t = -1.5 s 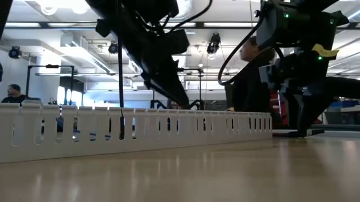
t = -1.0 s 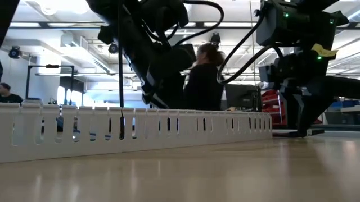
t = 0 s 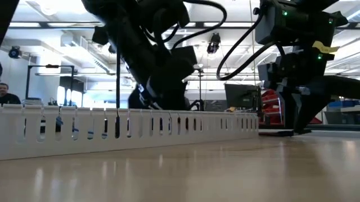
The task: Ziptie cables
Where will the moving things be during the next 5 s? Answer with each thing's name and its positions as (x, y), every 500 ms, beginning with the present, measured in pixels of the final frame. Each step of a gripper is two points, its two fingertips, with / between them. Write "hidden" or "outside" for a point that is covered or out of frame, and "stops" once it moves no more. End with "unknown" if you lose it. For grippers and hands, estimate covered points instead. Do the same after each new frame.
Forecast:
white slotted cable duct: (125, 129) (129, 129) (133, 128) (139, 127) (147, 125) (151, 121) (143, 124) (132, 128) (124, 128) (119, 128) (125, 126)
black cable bundle: (183, 136) (177, 136) (171, 136) (165, 134) (163, 132) (164, 126) (155, 130) (145, 135) (137, 136) (133, 138) (143, 139)
black zip tie: (118, 68) (104, 67) (90, 66) (95, 68) (61, 66) (44, 69) hidden hidden hidden hidden hidden
left gripper: (175, 128)/(186, 126) (175, 129)/(184, 128) (174, 130)/(183, 129) (175, 129)/(185, 129) (179, 127)/(189, 127) (184, 122)/(193, 121) (176, 126)/(185, 126) (164, 132)/(172, 132) (147, 133)/(151, 131) (126, 135)/(129, 132) (124, 135)/(127, 132)
right gripper: (297, 134)/(289, 132) (302, 135)/(293, 134) (307, 137)/(298, 137) (290, 128)/(284, 127) (279, 126)/(273, 124) (271, 114)/(264, 112) (276, 115)/(271, 113) (283, 120)/(279, 118) (277, 130)/(274, 127) (254, 121)/(251, 118) (253, 127)/(249, 123)

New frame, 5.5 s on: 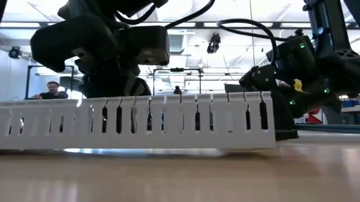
white slotted cable duct: (132, 123) (135, 122) (138, 121) (141, 120) (127, 130) (127, 130) (127, 130) (125, 129) (124, 129) (126, 129) (128, 129)
long white duct cover: (301, 137) (301, 137) (301, 137) (301, 137) (301, 137) (301, 137) (301, 135) (287, 106) (274, 86) (269, 95) (264, 103)
black cable bundle: (149, 135) (152, 134) (154, 132) (155, 130) (139, 140) (139, 140) (139, 140) (137, 139) (135, 139) (137, 139) (138, 139)
left gripper: (119, 132)/(122, 129) (121, 131)/(124, 128) (133, 129)/(136, 126) (145, 127)/(148, 125) (142, 137)/(145, 134) (142, 137)/(145, 134) (142, 137)/(145, 134) (139, 137)/(141, 134) (136, 133)/(139, 130) (137, 115)/(140, 113) (129, 98)/(135, 100)
right gripper: (253, 136)/(242, 130) (251, 136)/(237, 130) (246, 136)/(233, 130) (242, 136)/(229, 130) (239, 139)/(226, 134) (239, 139)/(226, 134) (235, 137)/(227, 134) (241, 105)/(230, 101) (243, 82)/(229, 78) (230, 97)/(216, 91) (219, 109)/(204, 102)

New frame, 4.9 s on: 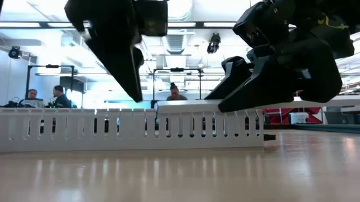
long white duct cover: (264, 103) (264, 103) (262, 101) (262, 101) (262, 102) (263, 102) (263, 103) (264, 105) (264, 108) (263, 111) (264, 112)
left gripper: (138, 102)/(141, 100) (102, 95)/(117, 103) (111, 131)/(120, 126) (113, 140)/(118, 133) (114, 149)/(117, 140) (116, 148)/(118, 140) (117, 148)/(119, 139) (119, 148)/(120, 139) (124, 147)/(123, 139) (127, 147)/(126, 139) (129, 146)/(128, 139)
right gripper: (220, 109)/(205, 102) (217, 108)/(203, 101) (213, 105)/(200, 98) (214, 105)/(200, 99) (215, 106)/(200, 99) (215, 107)/(200, 100) (214, 109)/(200, 101) (215, 111)/(201, 103) (214, 113)/(201, 105) (213, 114)/(201, 108) (214, 114)/(203, 111)

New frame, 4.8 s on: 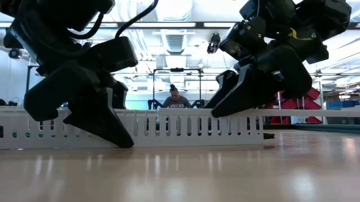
white slotted cable duct: (130, 128) (131, 128) (133, 128) (134, 128) (135, 128) (135, 127) (135, 127) (133, 128) (129, 127) (123, 126) (118, 124)
long white duct cover: (263, 112) (264, 113) (266, 113) (267, 113) (268, 112) (271, 111) (276, 110) (278, 112) (283, 109) (289, 104) (296, 99)
black cable bundle: (139, 137) (140, 137) (142, 137) (143, 137) (144, 136) (144, 136) (144, 136) (142, 137) (138, 136) (132, 135) (126, 133)
left gripper: (128, 146)/(128, 139) (131, 146)/(129, 139) (135, 147)/(133, 139) (137, 147)/(135, 139) (140, 147)/(137, 139) (141, 146)/(139, 139) (142, 146)/(139, 139) (141, 146)/(138, 139) (134, 146)/(133, 138) (124, 145)/(125, 137) (113, 144)/(118, 135)
right gripper: (213, 114)/(202, 111) (215, 114)/(204, 111) (219, 114)/(207, 111) (221, 115)/(209, 111) (222, 115)/(210, 111) (228, 114)/(214, 110) (238, 114)/(220, 110) (239, 115)/(222, 111) (245, 114)/(227, 109) (254, 110)/(235, 106) (263, 105)/(243, 102)

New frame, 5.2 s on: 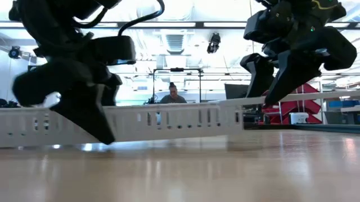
white slotted cable duct: (115, 123) (120, 117) (124, 111) (128, 122) (132, 127) (132, 127) (132, 127) (131, 127) (130, 127) stops
long white duct cover: (298, 97) (283, 100) (269, 103) (262, 108) (261, 109) (260, 111) (259, 112) (257, 113) (255, 113) stops
black cable bundle: (124, 132) (128, 126) (133, 120) (138, 131) (142, 136) (142, 136) (142, 136) (141, 136) (140, 136) stops
left gripper: (109, 143)/(115, 135) (118, 136)/(120, 129) (127, 128)/(124, 123) (136, 140)/(134, 133) (144, 145)/(141, 137) (146, 145)/(143, 137) (146, 145)/(143, 137) (146, 145)/(143, 137) (146, 145)/(143, 137) (145, 145)/(142, 137) (145, 145)/(139, 137)
right gripper: (267, 104)/(246, 101) (245, 103)/(228, 99) (223, 102)/(210, 97) (209, 113)/(197, 105) (206, 117)/(194, 108) (206, 117)/(194, 109) (205, 117)/(192, 111) (204, 117)/(191, 111) (203, 116)/(191, 112) stops

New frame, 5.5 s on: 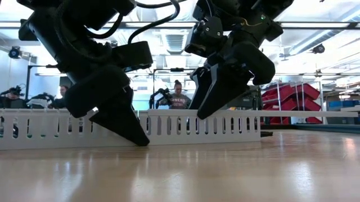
white slotted cable duct: (127, 128) (126, 128) (125, 128) (127, 128) (130, 128) (133, 128) (137, 128) (141, 128) (147, 127) (154, 125) (157, 125)
long white duct cover: (253, 113) (252, 113) (251, 113) (252, 113) (256, 113) (259, 112) (260, 112) (262, 112) (261, 109) (260, 105) (259, 103)
black cable bundle: (137, 136) (136, 136) (135, 136) (137, 136) (140, 136) (143, 136) (147, 136) (151, 136) (157, 135) (162, 134) (166, 133)
black zip tie: hidden hidden hidden hidden hidden hidden hidden (6, 92) (7, 89) (10, 85) (11, 82)
left gripper: (144, 145)/(137, 136) (115, 146)/(113, 136) (86, 147)/(89, 135) (80, 147)/(84, 136) (88, 147)/(91, 136) (96, 146)/(99, 137) (102, 147)/(104, 137) (109, 147)/(109, 138) (116, 146)/(114, 137) (122, 146)/(119, 137) (126, 145)/(122, 136)
right gripper: (199, 117)/(188, 112) (199, 117)/(187, 112) (198, 117)/(187, 112) (197, 117)/(185, 112) (195, 116)/(183, 112) (192, 116)/(181, 111) (189, 116)/(180, 111) (186, 116)/(179, 111) (184, 114)/(177, 109) (183, 111)/(175, 106) (182, 109)/(173, 105)

